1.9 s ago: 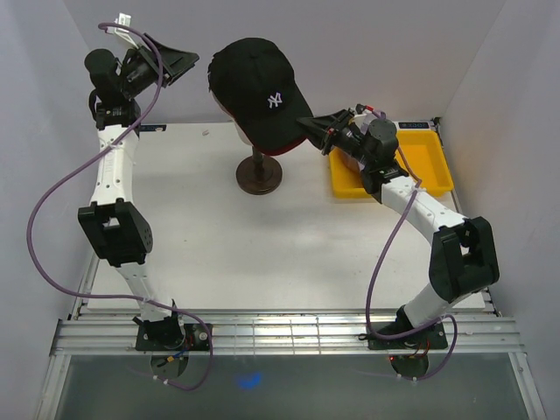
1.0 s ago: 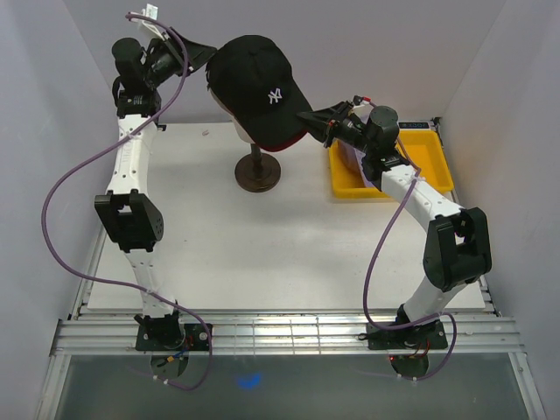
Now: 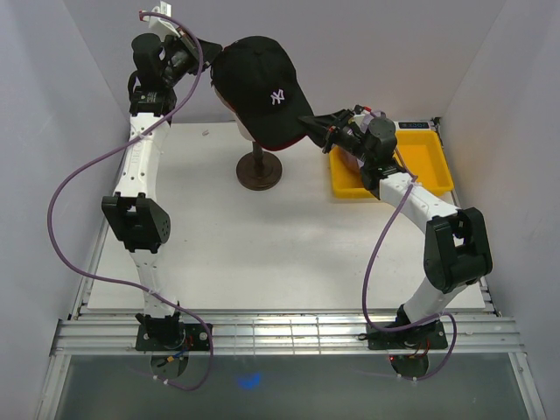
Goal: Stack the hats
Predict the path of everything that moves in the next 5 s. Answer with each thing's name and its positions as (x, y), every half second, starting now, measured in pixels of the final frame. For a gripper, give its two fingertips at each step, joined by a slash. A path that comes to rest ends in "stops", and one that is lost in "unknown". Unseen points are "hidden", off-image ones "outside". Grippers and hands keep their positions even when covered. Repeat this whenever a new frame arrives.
black NY cap: (261, 91) (260, 92) (262, 85) (262, 83) (262, 83) (263, 81) (263, 79) stops
robot's left gripper: (222, 50)/(222, 50) (220, 53)/(220, 53) (217, 55)/(217, 55) (218, 56)/(218, 56) (215, 57)/(215, 57) (213, 59)/(216, 58) (207, 63)/(216, 58) (184, 71)/(192, 63) (189, 111)/(195, 102) (197, 150)/(202, 140) (203, 158)/(208, 149)
robot's right gripper: (298, 120)/(298, 122) (298, 122)/(298, 124) (303, 110)/(303, 117) (307, 107)/(308, 114) (309, 104)/(311, 111) (315, 111)/(321, 122) (315, 114)/(322, 126) (323, 116)/(330, 129) (366, 98)/(374, 110) (354, 148)/(367, 153) (353, 169)/(369, 171)

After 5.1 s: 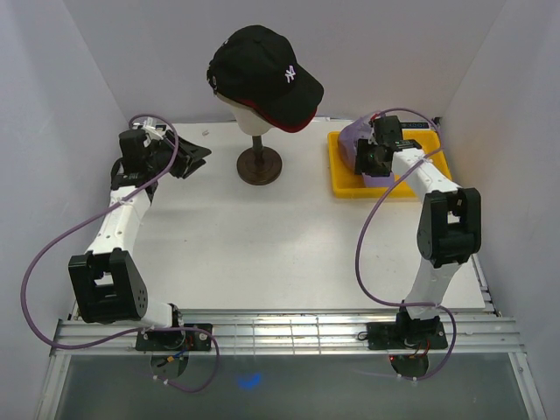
purple LA cap: (365, 152) (368, 149) (372, 106) (394, 22) (319, 3) (267, 6) (257, 36) (260, 33) (258, 39) stops
robot's left gripper: (205, 160)/(210, 151) (205, 162)/(210, 153) (204, 161)/(209, 152) (204, 162)/(210, 153) (206, 160)/(211, 152) (205, 151)/(211, 142) (203, 137)/(209, 128) (204, 138)/(209, 130) (203, 139)/(209, 131) (201, 141)/(207, 133) (201, 143)/(207, 135)
robot's right gripper: (354, 174)/(369, 175) (363, 177)/(364, 177) (370, 124)/(370, 124) (390, 45)/(390, 45) (311, 13)/(311, 13) (286, 25)/(286, 25) (278, 64)/(278, 64) (305, 51)/(293, 64) (292, 80)/(287, 98) (243, 66)/(245, 86) (252, 57)/(255, 78)

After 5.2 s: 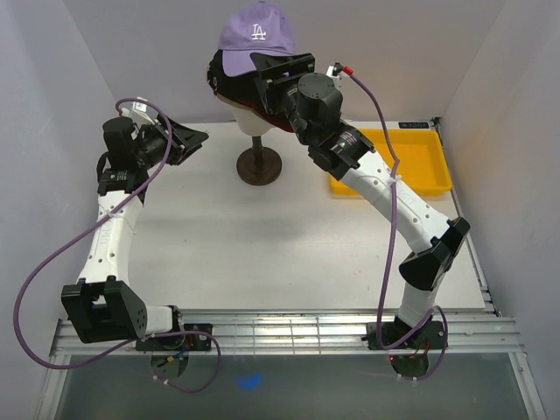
purple LA cap: (257, 40) (257, 40) (257, 36) (245, 24) (235, 15) (248, 25) (252, 34) (258, 43) (263, 51) stops
robot's left gripper: (201, 143)/(207, 135) (200, 145)/(206, 136) (200, 144)/(206, 136) (200, 144)/(206, 136) (199, 142)/(206, 134) (199, 142)/(206, 134) (199, 142)/(206, 134) (199, 141)/(205, 133) (198, 140)/(205, 131) (194, 133)/(201, 124) (172, 69)/(179, 56)
robot's right gripper: (253, 55)/(255, 76) (251, 60)/(252, 73) (255, 61)/(255, 61) (254, 44)/(254, 44) (264, 42)/(264, 42) (296, 37)/(296, 37) (298, 56)/(298, 56) (307, 74)/(307, 74) (311, 84)/(311, 84) (315, 85)/(313, 89) (312, 78)/(311, 79)

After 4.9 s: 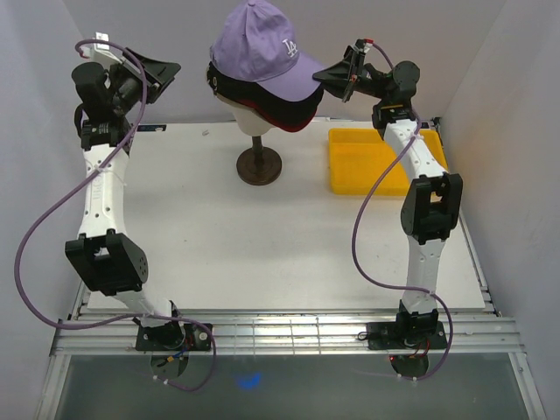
purple LA cap: (263, 52) (263, 59) (263, 59) (264, 59) (262, 60) (262, 59) (261, 57) (259, 58) stops
robot's left gripper: (172, 75)/(179, 65) (182, 58)/(187, 46) (199, 29)/(206, 23) (218, 44)/(223, 42) (218, 45)/(218, 45) (216, 48)/(216, 48) (216, 48)/(216, 48) (210, 50)/(210, 50) (205, 61)/(205, 61) stops
robot's right gripper: (312, 77)/(311, 78) (309, 86)/(309, 86) (309, 85)/(309, 86) (309, 85)/(309, 86) (308, 87)/(308, 88) (309, 85)/(307, 94) (311, 74)/(308, 85) (309, 75)/(309, 75) (306, 80)/(306, 81) stops

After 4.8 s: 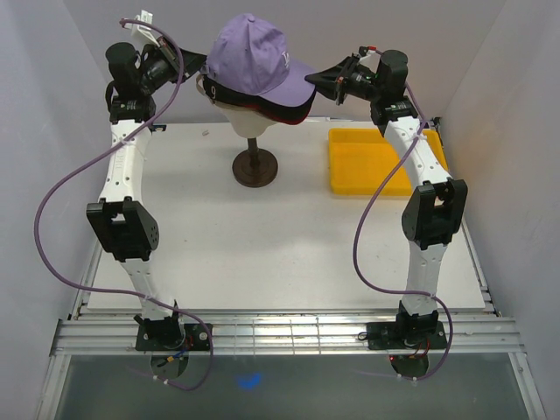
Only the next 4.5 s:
purple LA cap: (257, 60) (256, 61) (256, 62) (247, 61) stops
robot's left gripper: (206, 59)/(206, 59) (207, 58)/(207, 58) (207, 58)/(207, 58) (198, 61)/(198, 61) (194, 63)/(198, 61) (186, 62)/(193, 57) (162, 55)/(170, 48) (163, 103)/(170, 93) (195, 182)/(206, 174) (204, 196)/(218, 192)
robot's right gripper: (306, 81)/(306, 81) (305, 85)/(305, 85) (305, 88)/(306, 93) (317, 96)/(318, 100) (318, 99)/(319, 102) (321, 97)/(322, 102) (328, 92)/(330, 99) (376, 116)/(382, 125) (383, 166)/(406, 177) (384, 168)/(408, 178)

